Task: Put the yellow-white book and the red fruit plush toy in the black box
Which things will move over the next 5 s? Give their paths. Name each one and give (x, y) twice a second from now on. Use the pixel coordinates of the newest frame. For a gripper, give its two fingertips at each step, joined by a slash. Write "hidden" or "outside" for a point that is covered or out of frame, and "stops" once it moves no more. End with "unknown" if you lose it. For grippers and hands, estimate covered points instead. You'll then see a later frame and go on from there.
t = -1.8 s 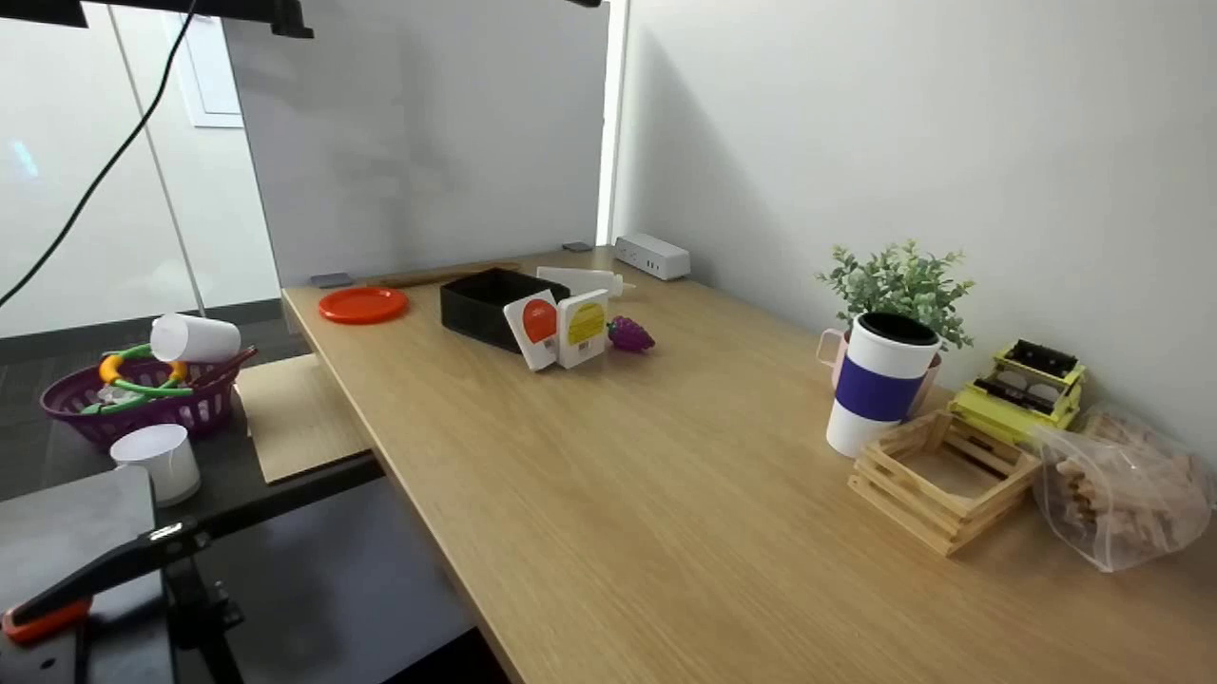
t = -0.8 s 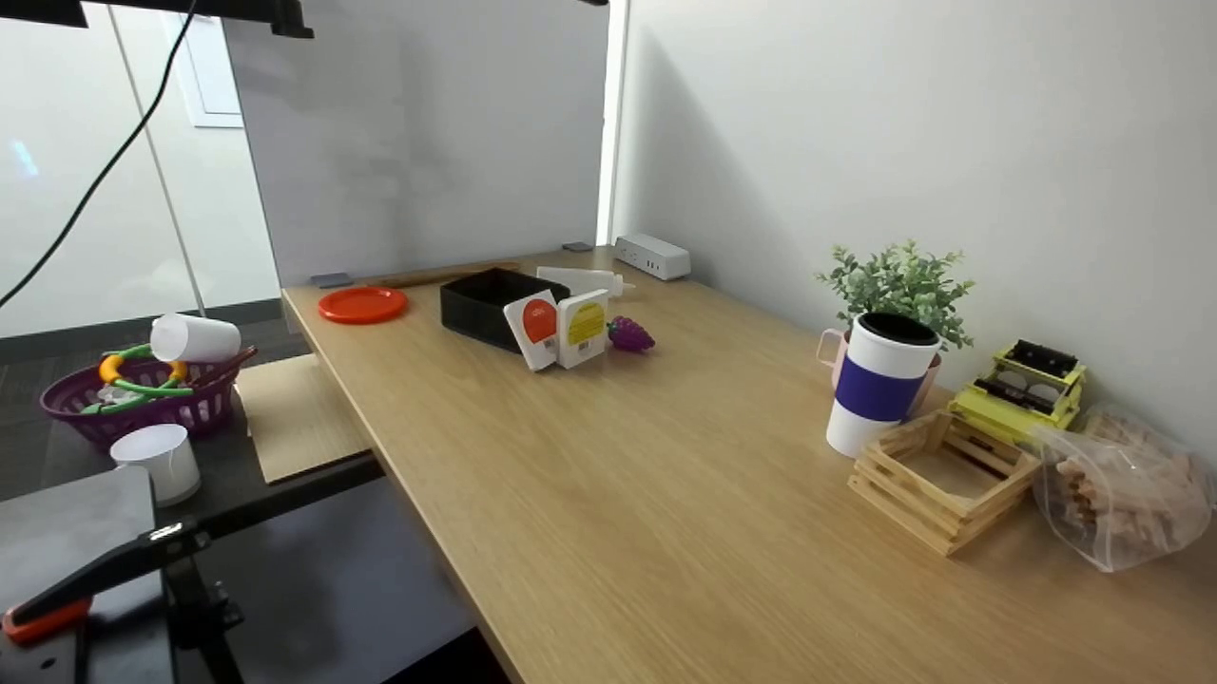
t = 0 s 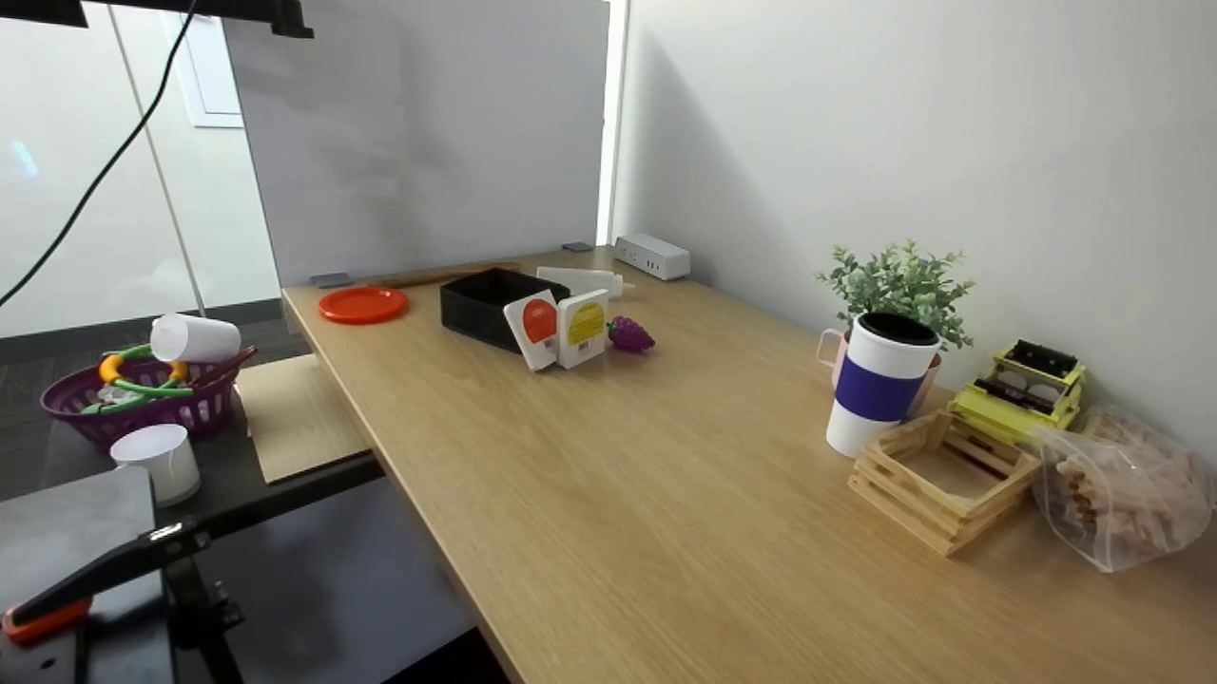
gripper: outside outside outside (618, 2)/outside (557, 89)/outside (520, 139)/outside (524, 143)/(311, 4) (533, 176)/(376, 68) (550, 209)/(442, 132) (557, 216)/(454, 143) (537, 228)/(444, 157)

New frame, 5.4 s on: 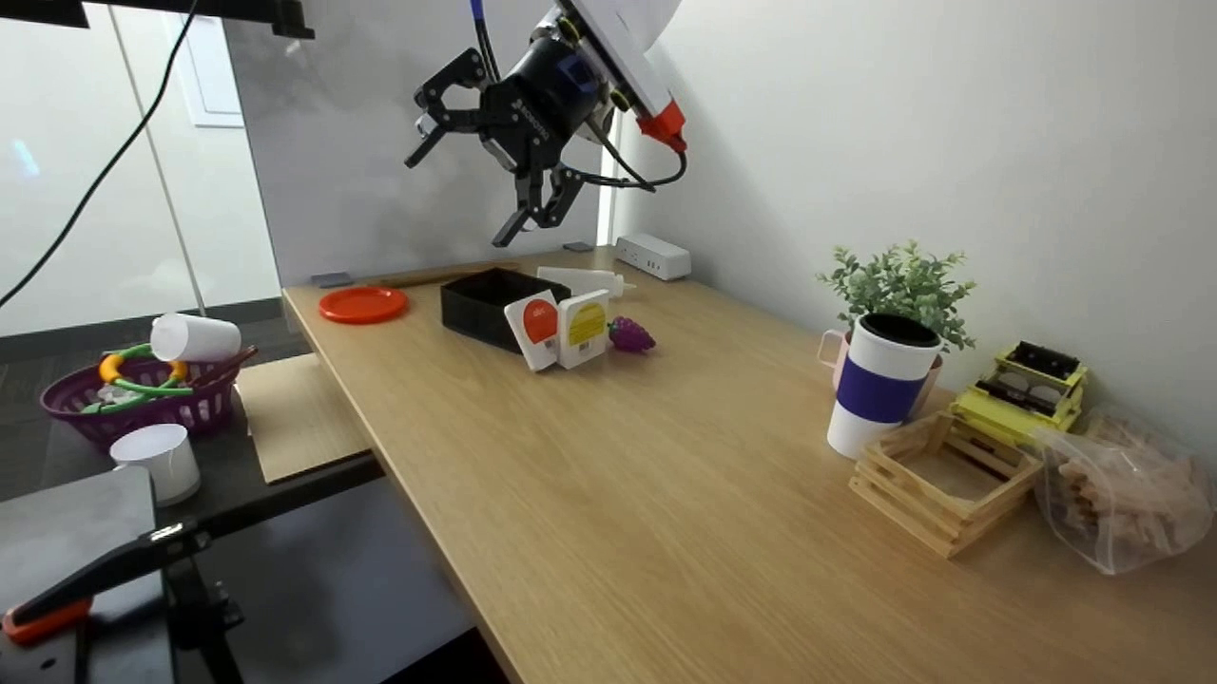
gripper: (498, 244)/(418, 171) (503, 244)/(424, 173) (530, 245)/(458, 196) (531, 257)/(461, 218) (524, 264)/(453, 222) (499, 278)/(432, 235) (542, 280)/(485, 256) (544, 280)/(487, 258) (570, 285)/(521, 267) (585, 289)/(535, 273) (607, 318)/(552, 300)

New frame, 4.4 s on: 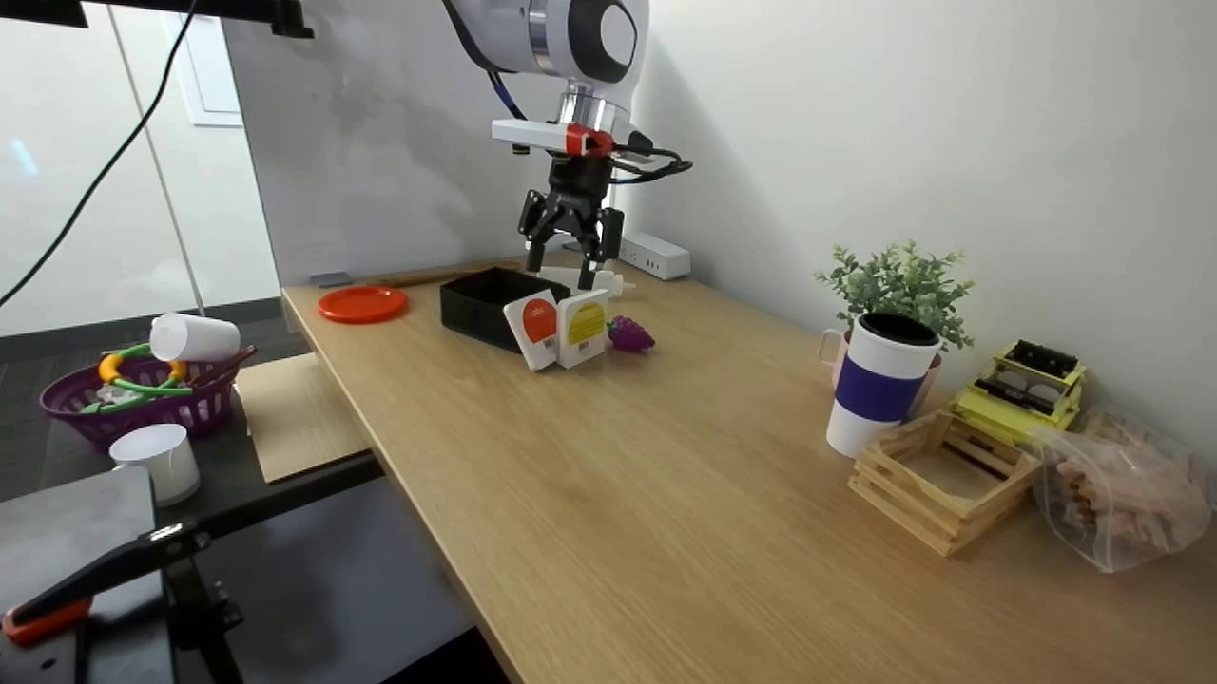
yellow-white book: (582, 329) (582, 329) (582, 329) (582, 329) (584, 329) (587, 331) (591, 332) (601, 314) (609, 292) (599, 265) (578, 263)
gripper: (584, 289)/(535, 272) (604, 312)/(549, 295) (607, 319)/(552, 302) (608, 318)/(557, 298) (609, 329)/(561, 308) (598, 351)/(566, 335) (585, 349)/(578, 346) (595, 346)/(589, 343) (606, 306)/(600, 305) (598, 278)/(592, 278) (575, 278)/(568, 276)

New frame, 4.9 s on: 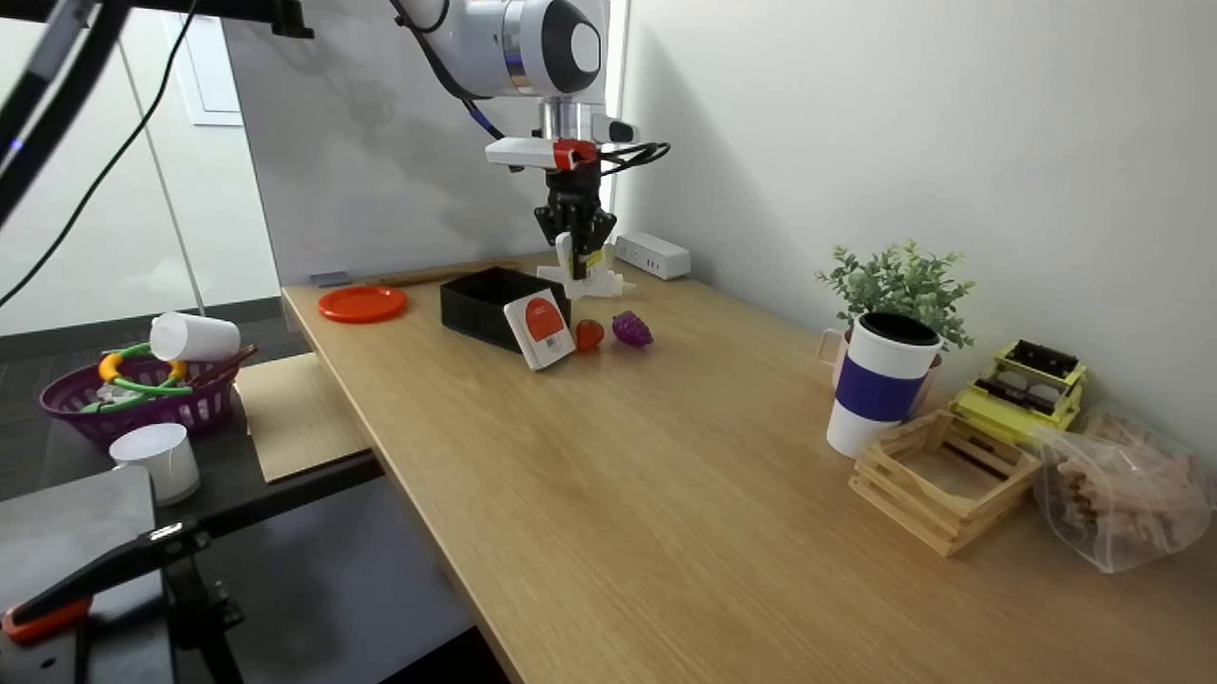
yellow-white book: (580, 262) (562, 269) (548, 241) (530, 235) (515, 277) (520, 271) (525, 268) (529, 273) (534, 278) (539, 284) (552, 291)
red-white book: (538, 331) (538, 332) (542, 335) (544, 336) (544, 336) (551, 357) stops
gripper: (579, 278)/(572, 276) (561, 282)/(554, 280) (550, 259)/(542, 257) (529, 246)/(521, 243) (515, 291)/(507, 287) (518, 286)/(511, 282) (524, 282)/(516, 278) (528, 274)/(520, 270) (533, 274)/(525, 270) (536, 295)/(528, 291) (556, 305)/(549, 302)

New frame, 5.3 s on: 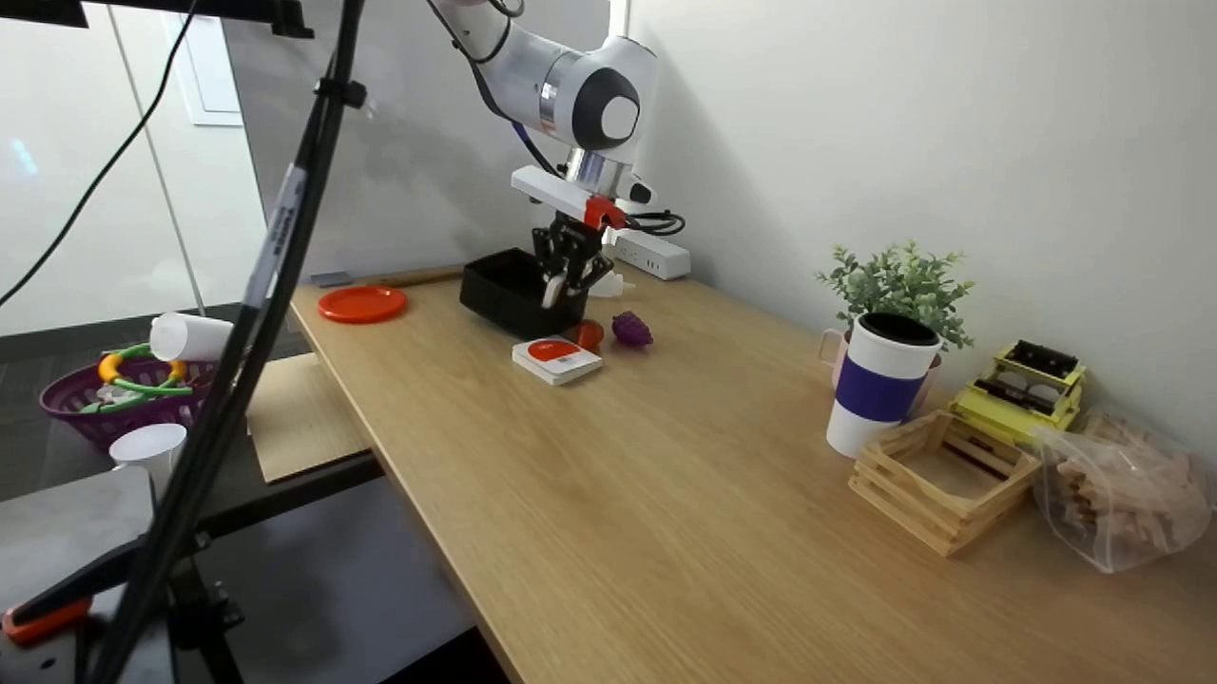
gripper: (562, 306)/(550, 300) (577, 310)/(541, 291) (582, 307)/(537, 284) (580, 283)/(535, 265) (596, 269)/(551, 254) (618, 264)/(576, 249) (623, 278)/(576, 265) (631, 294)/(575, 281) (638, 294)/(583, 282) (634, 309)/(577, 297) (626, 314)/(568, 300)

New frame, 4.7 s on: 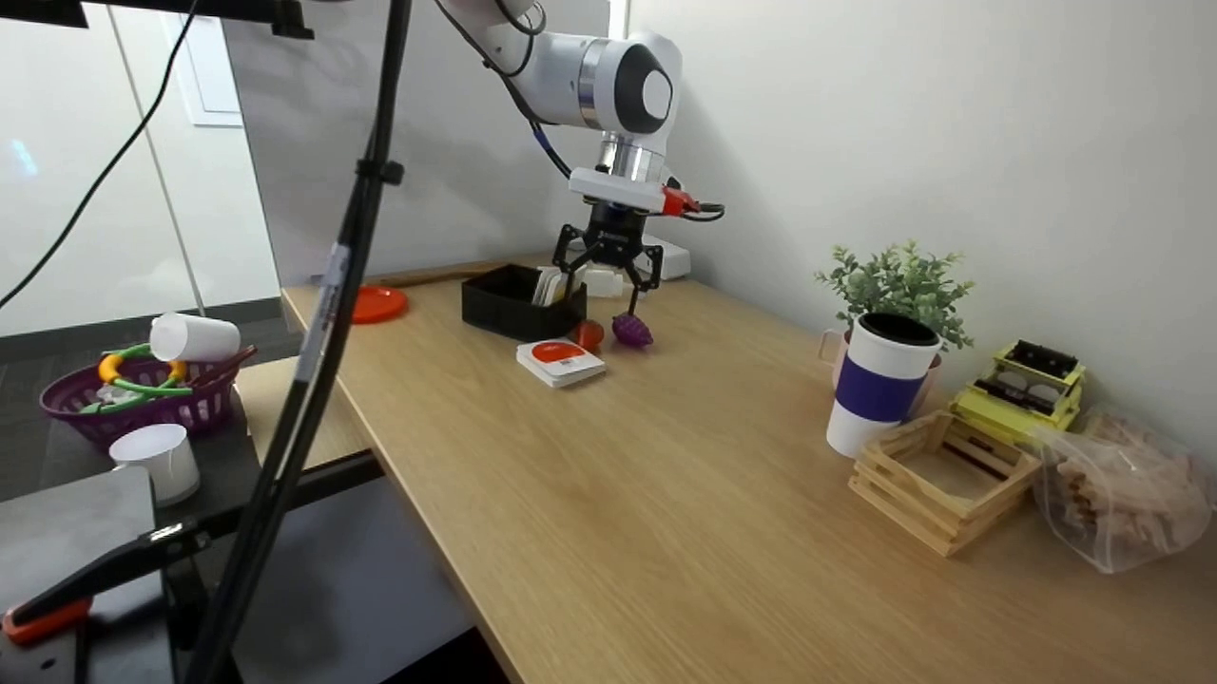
gripper: (628, 314)/(570, 301) (626, 311)/(568, 298) (626, 316)/(575, 300) (621, 323)/(573, 305) (622, 321)/(573, 303) (625, 320)/(576, 302) (638, 309)/(590, 291) (647, 314)/(611, 289) (639, 324)/(613, 297) (640, 321)/(628, 290) (626, 319)/(609, 289)

